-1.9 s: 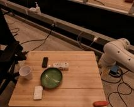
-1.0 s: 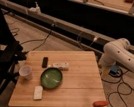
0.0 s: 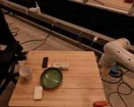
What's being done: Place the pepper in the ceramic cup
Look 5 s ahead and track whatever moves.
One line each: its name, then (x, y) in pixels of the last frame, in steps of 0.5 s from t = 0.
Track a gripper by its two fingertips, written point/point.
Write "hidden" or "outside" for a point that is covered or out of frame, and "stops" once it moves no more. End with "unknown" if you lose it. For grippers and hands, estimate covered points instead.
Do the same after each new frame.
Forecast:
robot's right gripper: (104, 76)/(100, 63) (103, 77)/(99, 64) (101, 80)/(98, 68) (102, 86)/(98, 74) (102, 92)/(98, 79) (104, 98)/(98, 85) (105, 99)/(98, 86) (106, 100)/(99, 87) (104, 104)/(98, 91) (103, 105)/(97, 92) (105, 106)/(99, 93)

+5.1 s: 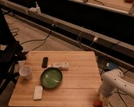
red pepper: (101, 104) (101, 104) (100, 103) (100, 99) (101, 96) (99, 89) (90, 79) (70, 72) (64, 72) (61, 72) (47, 68)
robot's right gripper: (105, 106)/(99, 93) outside/(99, 94) outside/(99, 96) (102, 103)/(101, 100) (102, 97)/(102, 96) (101, 90)/(100, 89) (92, 80)/(92, 79) (72, 72)/(71, 71) (67, 72)/(66, 71) (64, 72)/(63, 71) (50, 69)/(49, 68)

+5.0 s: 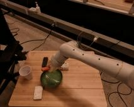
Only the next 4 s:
red pepper: (47, 68) (35, 68) (27, 69) (25, 69) (20, 68) (18, 68) (15, 68) hidden hidden
robot's right gripper: (50, 69)/(49, 68) (38, 69)/(38, 68) (30, 70)/(29, 69) (29, 69)/(29, 68) (23, 69)/(23, 68) (18, 70)/(17, 69) (18, 74)/(16, 64) (21, 74)/(19, 59) (24, 73)/(23, 59)

